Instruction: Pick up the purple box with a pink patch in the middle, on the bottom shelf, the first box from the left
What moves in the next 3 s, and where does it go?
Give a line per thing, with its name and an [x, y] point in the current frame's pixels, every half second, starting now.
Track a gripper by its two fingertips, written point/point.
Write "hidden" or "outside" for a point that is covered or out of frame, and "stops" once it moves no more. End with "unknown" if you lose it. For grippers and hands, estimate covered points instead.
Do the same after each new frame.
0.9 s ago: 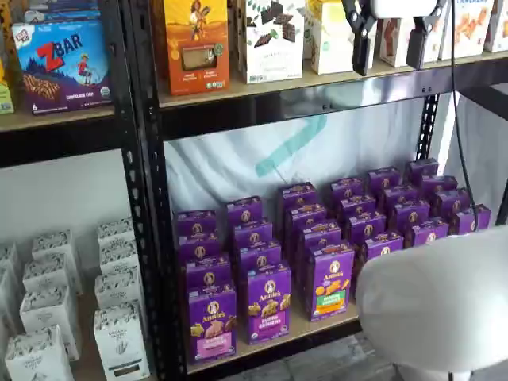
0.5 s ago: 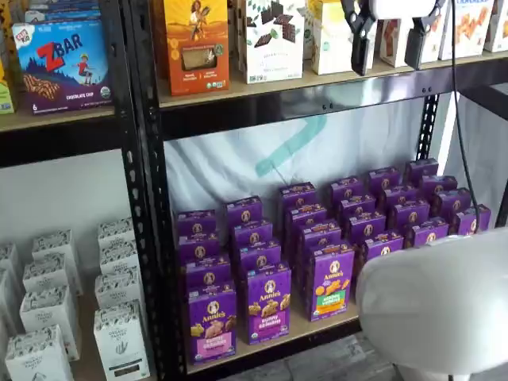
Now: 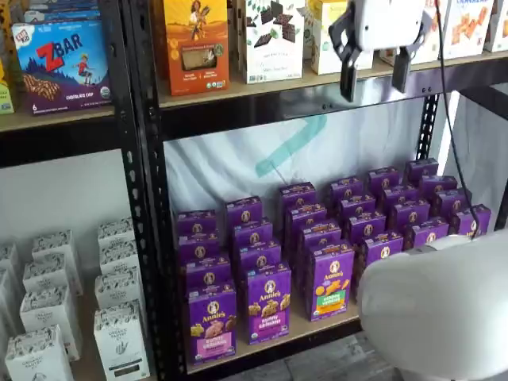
white gripper with black fingers: [350, 102]/[402, 93] [330, 143]/[379, 133] [312, 185]/[358, 176] [300, 229]/[342, 220] [291, 268]/[331, 258] [273, 289]/[311, 280] [260, 295]/[297, 286]

